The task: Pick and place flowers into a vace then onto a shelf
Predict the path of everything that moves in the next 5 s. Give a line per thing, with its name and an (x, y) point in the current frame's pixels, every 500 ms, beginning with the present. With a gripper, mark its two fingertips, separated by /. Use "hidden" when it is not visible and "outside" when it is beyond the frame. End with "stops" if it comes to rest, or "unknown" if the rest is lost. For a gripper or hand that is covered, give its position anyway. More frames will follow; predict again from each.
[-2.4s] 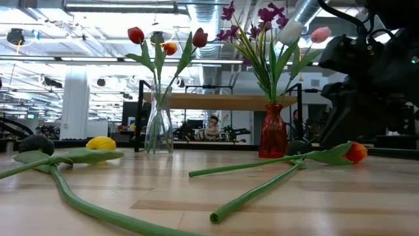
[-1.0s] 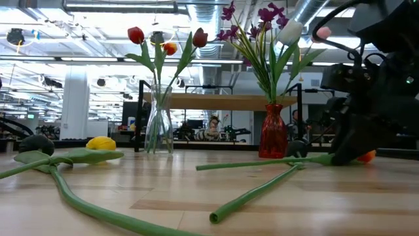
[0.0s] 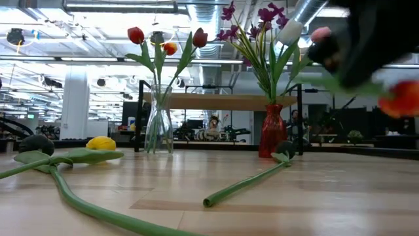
orange tulip: (354, 87) (381, 19) (339, 4) (309, 6) (296, 8) (278, 12) (265, 10) (257, 7) (250, 4) (245, 2) (252, 12)
robot's left gripper: outside outside outside (210, 3)/outside (209, 16)/outside (208, 19)/outside (198, 11)/(197, 5) (198, 8)/(198, 7) (199, 6)/(199, 6) (190, 6)/(190, 6) (177, 19)/(177, 19)
robot's right gripper: (338, 93)/(338, 93) outside outside (288, 8)/(288, 8) (285, 9)/(285, 9) (278, 15)/(278, 15) (277, 15)/(277, 15) (278, 15)/(278, 15) outside/(266, 2) outside outside

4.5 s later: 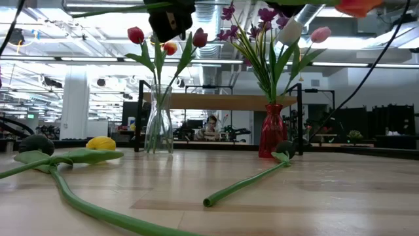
orange tulip: (245, 2) (252, 12) hidden hidden hidden hidden hidden hidden hidden hidden hidden
robot's left gripper: (190, 6)/(190, 6) (177, 19)/(177, 19) outside outside outside outside outside outside outside stops

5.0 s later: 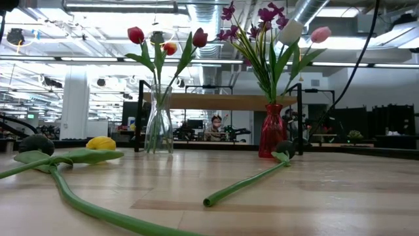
orange tulip: hidden hidden hidden hidden (97, 1) (88, 1) (89, 1) (88, 1) hidden (18, 1) (37, 1)

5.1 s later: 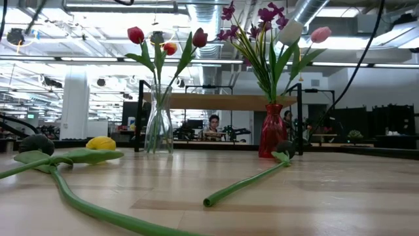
orange tulip: (44, 1) (65, 1) (69, 1) (73, 1) (88, 1) (93, 1) (99, 1) (104, 1) (105, 1) (102, 1) (101, 1)

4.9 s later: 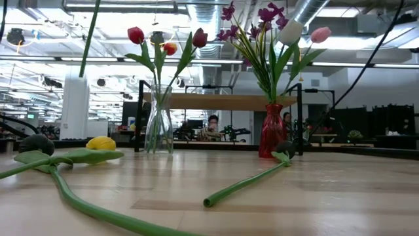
orange tulip: (98, 1) (110, 1) (155, 1) (158, 3) (159, 7) (157, 16) (155, 26) (157, 49) (163, 56) stops
robot's left gripper: outside outside outside outside outside (161, 5)/(161, 5) (157, 12)/(157, 12) (159, 20)/(158, 14) (148, 26)/(147, 19) outside outside
robot's right gripper: outside outside outside (327, 2)/(317, 13) (303, 44)/(295, 51) (304, 39)/(296, 47) (302, 40)/(294, 48) (302, 43)/(294, 51) (302, 44)/(294, 52) (292, 48)/(286, 56) (282, 56)/(274, 65)

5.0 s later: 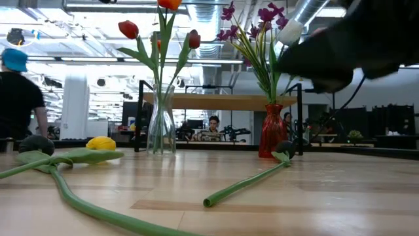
black tulip: (263, 172) (263, 172) (263, 172) (263, 168) (264, 154) (279, 158) (295, 163) (308, 164) (318, 159) (288, 83) (383, 7)
robot's right gripper: (282, 56)/(274, 65) (271, 111)/(275, 116) (286, 141)/(293, 145) (276, 148)/(284, 153) (278, 152)/(286, 157) (276, 154)/(284, 159) (280, 164)/(287, 167) (293, 172)/(293, 172) (301, 156)/(301, 156) (259, 81)/(259, 81) outside

